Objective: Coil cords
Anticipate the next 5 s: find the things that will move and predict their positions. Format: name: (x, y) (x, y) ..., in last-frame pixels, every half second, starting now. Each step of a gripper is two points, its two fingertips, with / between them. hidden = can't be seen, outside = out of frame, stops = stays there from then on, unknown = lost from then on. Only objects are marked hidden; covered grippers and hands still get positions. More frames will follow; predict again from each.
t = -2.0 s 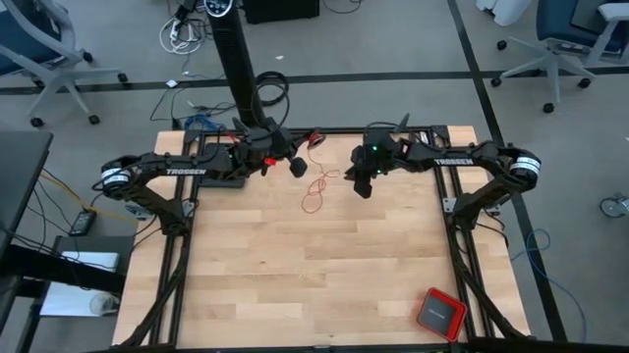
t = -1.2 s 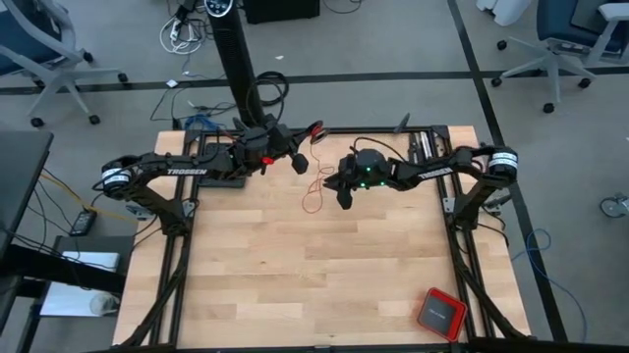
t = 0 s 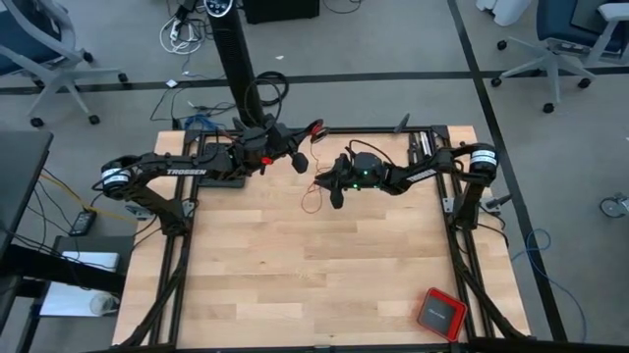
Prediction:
black spool of red wire: (318, 131) (318, 130) (318, 131) (317, 131) (317, 132) (317, 132) (317, 132) (317, 132) (317, 132) (318, 135) (318, 148)
thin red wire: (314, 181) (311, 179) (305, 179) (305, 179) (304, 179) (304, 179) (304, 179) (304, 179) (304, 179) (307, 176) (326, 160)
robot's left gripper: (309, 130)/(309, 130) (310, 129)/(310, 129) (310, 130)/(310, 130) (310, 130)/(310, 130) (310, 131)/(310, 131) (309, 131)/(309, 131) (309, 131)/(309, 131) (309, 131)/(309, 131) (309, 131)/(309, 131) (309, 132)/(309, 132) (312, 148)/(312, 148)
robot's right gripper: (314, 182)/(315, 178) (313, 175)/(314, 172) (314, 181)/(315, 178) (319, 185)/(319, 182) (318, 181)/(319, 179) (318, 185)/(318, 182) (317, 183)/(318, 180) (317, 185)/(318, 182) (317, 183)/(317, 180) (320, 178)/(320, 178) (346, 149)/(346, 149)

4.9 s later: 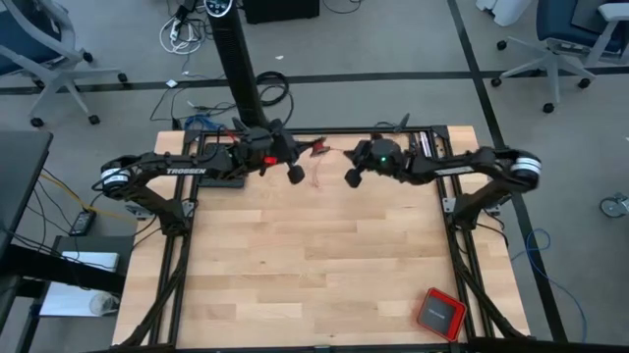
thin red wire: (322, 163) (342, 149) (325, 157) (307, 165) (315, 173) (318, 171) (317, 177) (320, 165) (317, 171) stops
robot's right gripper: (343, 155)/(343, 154) (352, 138)/(352, 138) (327, 148)/(327, 148) (306, 161)/(306, 161) (315, 166)/(315, 166) (332, 172)/(334, 168) (327, 172)/(329, 168) (324, 166)/(325, 161) (323, 171)/(324, 166) (317, 169)/(318, 164) (319, 168)/(319, 168)

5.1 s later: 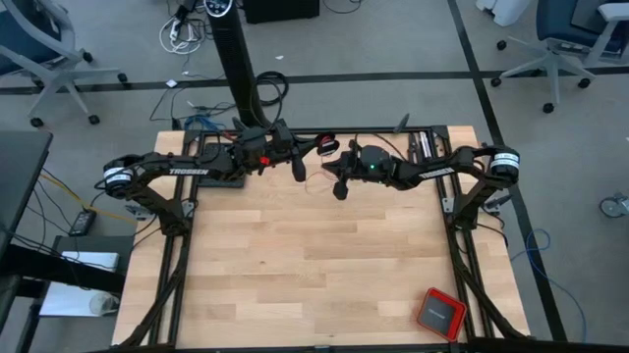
black spool of red wire: (327, 144) (318, 148) (316, 151) (318, 151) (313, 154) (308, 147) (306, 138) (313, 142) (320, 146) (321, 150) (318, 154)
thin red wire: (318, 176) (346, 152) (352, 145) (340, 149) (336, 148) (328, 152) (318, 157) (318, 159) (318, 162) (320, 165) (323, 168)
robot's left gripper: (319, 141)/(319, 141) (312, 144)/(312, 144) (308, 149)/(308, 149) (311, 147)/(311, 147) (305, 151)/(305, 151) (302, 147)/(302, 147) (293, 132)/(293, 132) (310, 143)/(310, 143) (314, 147)/(315, 147) (311, 145)/(311, 145) (309, 151)/(309, 151)
robot's right gripper: (322, 166)/(322, 166) (360, 143)/(360, 143) (364, 133)/(364, 133) (340, 140)/(340, 140) (342, 132)/(342, 132) (336, 138)/(336, 138) (307, 149)/(307, 149) (308, 161)/(308, 161) (317, 166)/(317, 165) (327, 168)/(328, 164) (318, 181)/(318, 177)

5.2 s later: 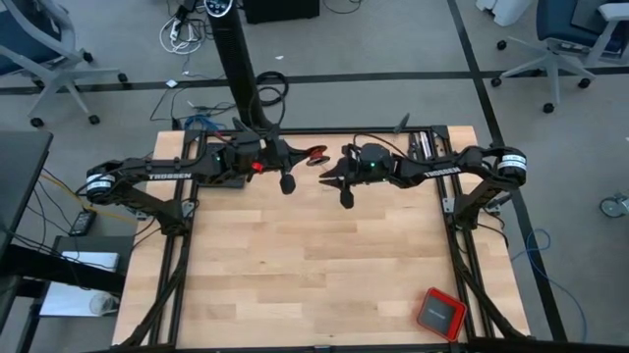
black spool of red wire: (317, 156) (318, 162) (323, 171) (328, 170) (325, 157) (322, 151) (320, 156) (318, 156) (318, 156) (318, 152) (319, 150)
thin red wire: (324, 170) (316, 185) (318, 193) (323, 196) (318, 192) (315, 185) (315, 183) (310, 184) (316, 187) (312, 183) (311, 182)
robot's left gripper: (310, 153)/(310, 153) (311, 160)/(311, 160) (317, 165)/(317, 165) (325, 170)/(325, 170) (322, 164)/(322, 164) (318, 150)/(318, 150) (318, 154)/(318, 154) (316, 157)/(316, 157) (315, 157)/(315, 157) (315, 153)/(315, 153) (317, 151)/(317, 151)
robot's right gripper: (319, 181)/(319, 177) (327, 183)/(327, 178) (327, 179)/(328, 176) (332, 184)/(332, 182) (330, 187)/(329, 182) (324, 164)/(325, 159) (324, 176)/(324, 172) (326, 179)/(326, 175) (327, 191)/(326, 187) (319, 183)/(319, 177) (314, 178)/(315, 171)

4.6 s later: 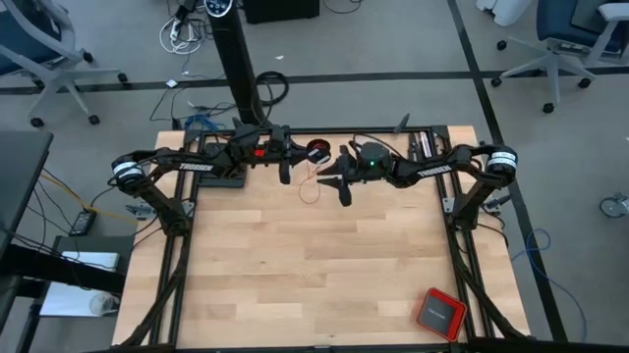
thin red wire: (311, 182) (312, 182) (313, 182) (314, 182) (314, 182) (313, 184) (314, 181) (322, 174) (337, 163) (348, 148) (335, 150)
robot's right gripper: (317, 181)/(317, 175) (314, 177)/(315, 170) (315, 181)/(316, 173) (317, 180)/(317, 173) (317, 177)/(316, 170) (318, 173)/(317, 167) (320, 168)/(320, 168) (332, 161)/(332, 161) (352, 149)/(352, 149) (371, 132)/(371, 132) (348, 135)/(348, 135)

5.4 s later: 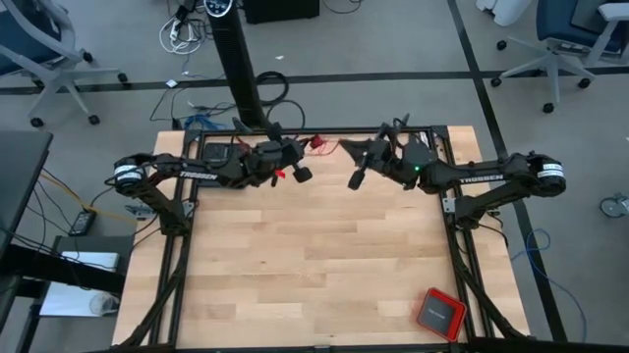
black spool of red wire: (316, 142) (320, 140) (324, 137) (329, 147) (328, 153) (327, 158) (326, 157) (326, 152) stops
thin red wire: (324, 149) (320, 154) (317, 157) (326, 163) (321, 170) (317, 175) (318, 174) (319, 170) stops
robot's left gripper: (308, 141)/(308, 141) (309, 134)/(310, 134) (317, 137)/(317, 137) (323, 145)/(323, 145) (321, 147)/(321, 147) (320, 156)/(320, 156) (321, 153)/(321, 153) (320, 150)/(320, 150) stops
robot's right gripper: (340, 140)/(340, 140) (326, 161)/(326, 161) (329, 168)/(329, 168) (353, 159)/(355, 155) (343, 179)/(344, 172) (331, 188)/(331, 181) (335, 188)/(335, 181) (330, 182)/(331, 174) (327, 182)/(328, 174) (325, 175)/(326, 168) (325, 172)/(327, 166)

